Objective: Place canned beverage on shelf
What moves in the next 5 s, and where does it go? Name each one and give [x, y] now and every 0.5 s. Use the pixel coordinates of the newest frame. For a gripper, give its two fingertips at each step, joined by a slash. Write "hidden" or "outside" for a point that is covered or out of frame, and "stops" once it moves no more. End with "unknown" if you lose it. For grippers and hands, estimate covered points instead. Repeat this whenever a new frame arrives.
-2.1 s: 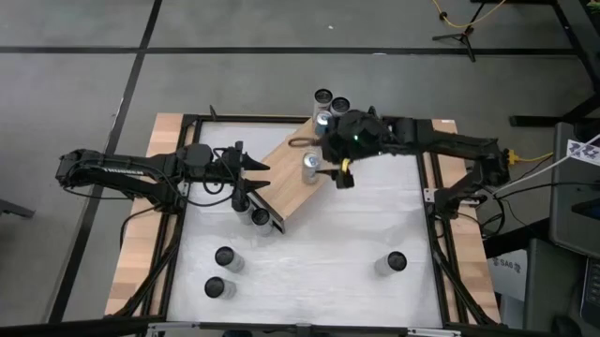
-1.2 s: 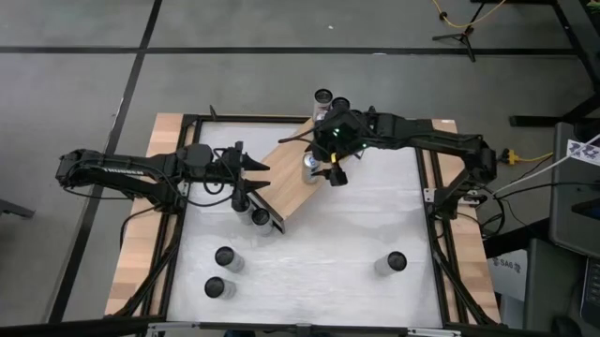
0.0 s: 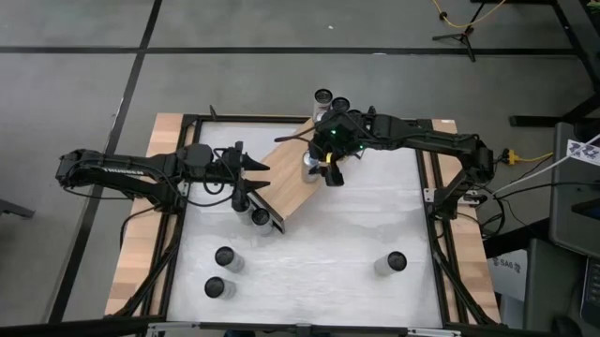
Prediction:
blue and silver beverage can: [310, 168] [306, 154] [306, 148] [306, 149] [306, 151] stops
robot's right gripper: [309, 172]/[306, 156] [303, 156]/[307, 142] [303, 142]/[311, 131] [302, 147]/[310, 135] [301, 150]/[309, 137] [301, 150]/[309, 137] [301, 151]/[309, 138] [299, 152]/[307, 139] [298, 152]/[306, 140] stops

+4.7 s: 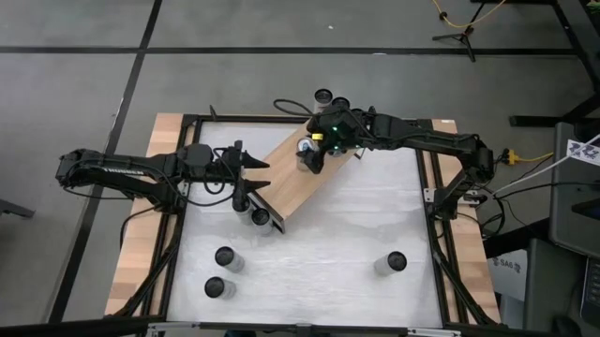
robot's left gripper: [270, 166]/[271, 182] [273, 167]/[273, 183] [289, 161]/[293, 176] [293, 154]/[300, 168] stops
robot's right gripper: [297, 153]/[306, 139] [295, 154]/[305, 135] [293, 145]/[303, 125] [297, 144]/[304, 121] [297, 144]/[304, 121] [299, 162]/[296, 135] [308, 167]/[301, 141] [305, 162]/[298, 138] [304, 164]/[300, 144] [302, 158]/[302, 144] [300, 154]/[304, 141]

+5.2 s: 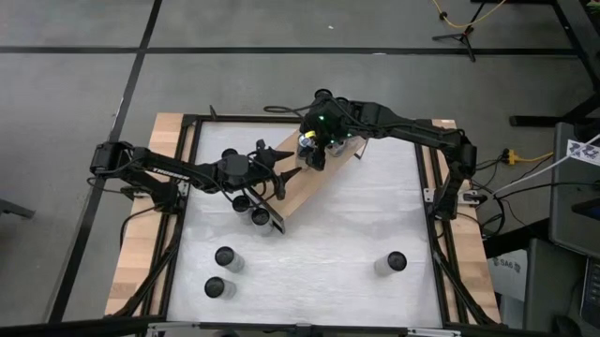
robot's left gripper: [295, 154]/[302, 167] [295, 154]/[302, 168] [295, 154]/[302, 168] [295, 154]/[302, 168] [296, 159]/[302, 173] [297, 169]/[302, 184] [297, 169]/[302, 184] [296, 166]/[301, 181] [292, 161]/[300, 175] [293, 160]/[301, 176] [292, 152]/[302, 171]
robot's right gripper: [300, 154]/[304, 141] [299, 154]/[304, 141] [298, 153]/[304, 141] [298, 153]/[304, 141] [295, 158]/[303, 141] [292, 156]/[300, 138] [295, 149]/[302, 129] [335, 150]/[340, 125] [355, 195]/[357, 169] [348, 216]/[348, 191] [348, 221]/[346, 196]

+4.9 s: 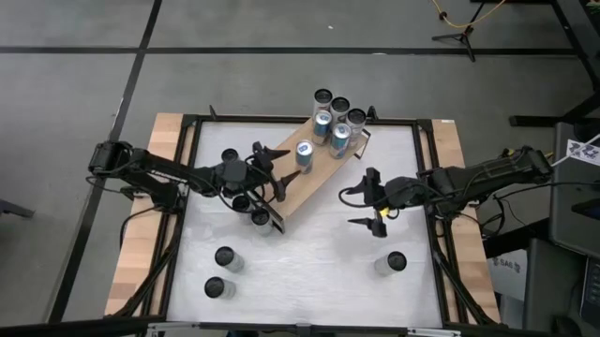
blue and silver beverage can: [304, 157] [304, 157] [304, 157] [304, 157] [305, 157] [306, 157] [306, 156] [303, 138] [299, 122] [296, 113] [299, 110]
robot's left gripper: [291, 152]/[301, 171] [292, 152]/[302, 171] [294, 151]/[303, 171] [295, 145]/[304, 165] [299, 143]/[309, 162] [302, 141]/[311, 158] [305, 145]/[310, 157] [301, 129]/[308, 140] [294, 108]/[303, 118] [292, 102]/[300, 112] [293, 98]/[301, 108]

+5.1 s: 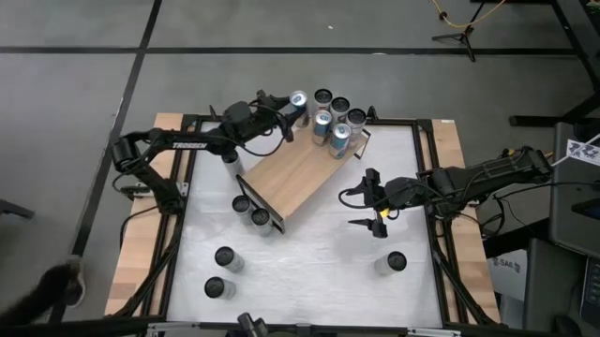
blue and silver beverage can: [299, 110] [306, 113] [309, 122] stops
robot's left gripper: [297, 97]/[304, 107] [306, 104]/[313, 114] [308, 109]/[315, 120] [309, 111]/[316, 123] [308, 110]/[317, 124] [307, 108]/[317, 124] [305, 106]/[316, 122] [299, 108]/[308, 126] [281, 124]/[287, 145] [248, 124]/[262, 140] [220, 140]/[239, 144]

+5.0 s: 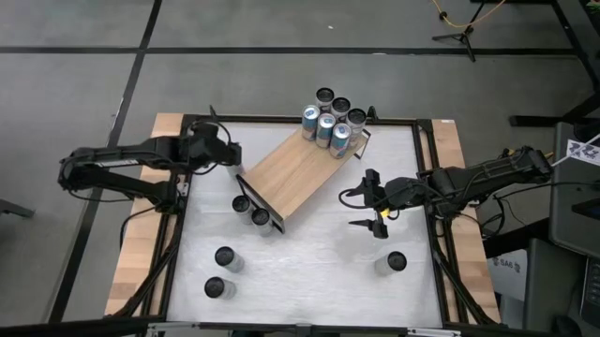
clear can with black lid: [233, 165] [233, 165] hidden hidden hidden hidden hidden [247, 144] [265, 165] [276, 176] [276, 177]
robot's left gripper: [220, 140]/[239, 144] [222, 149]/[242, 151] [222, 154]/[242, 156] [224, 157]/[243, 159] [226, 156]/[240, 158] [222, 148]/[236, 153] [227, 130]/[239, 140] [238, 127]/[247, 138] [261, 149]/[269, 161] [272, 158]/[279, 172] [271, 158]/[279, 174]

